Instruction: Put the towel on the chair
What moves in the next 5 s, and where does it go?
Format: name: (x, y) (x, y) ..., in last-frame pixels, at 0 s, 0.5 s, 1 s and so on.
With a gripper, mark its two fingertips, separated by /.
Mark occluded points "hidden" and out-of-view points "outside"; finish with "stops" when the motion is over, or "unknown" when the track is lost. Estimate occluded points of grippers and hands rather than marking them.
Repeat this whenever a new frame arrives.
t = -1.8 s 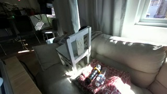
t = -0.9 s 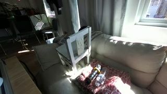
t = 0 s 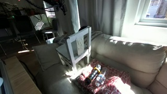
gripper: (65, 15)/(58, 11) (65, 16)/(58, 12) (70, 23)/(65, 21) (74, 28)/(69, 26) (75, 28)/(70, 26) (77, 33)/(72, 32) (80, 33)/(76, 34) (82, 35)/(78, 36) (85, 35)/(81, 37) (85, 36)/(83, 37) (84, 38)/(84, 38)

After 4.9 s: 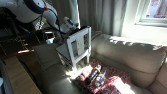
blue and white striped towel: (93, 35) (93, 34) (93, 34) (94, 32) (94, 29) (95, 27) (96, 25) (97, 18) (91, 19) (86, 20) (84, 20)
gripper: (85, 37)/(84, 38) (85, 37)/(85, 37) (86, 33)/(86, 33) (89, 27)/(88, 27) (91, 19)/(91, 19) (92, 16)/(92, 16) (94, 12)/(94, 12) outside outside outside outside

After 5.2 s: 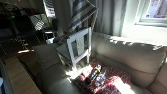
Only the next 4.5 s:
blue and white striped towel: (84, 21) (85, 23) (82, 29) (83, 35) (84, 39) (85, 41) (86, 42) stops
gripper: outside outside (81, 8)/(81, 8) (83, 18)/(83, 18) (83, 25)/(82, 25) (84, 29)/(82, 29) (89, 27)/(81, 28) (91, 14)/(80, 13) outside outside

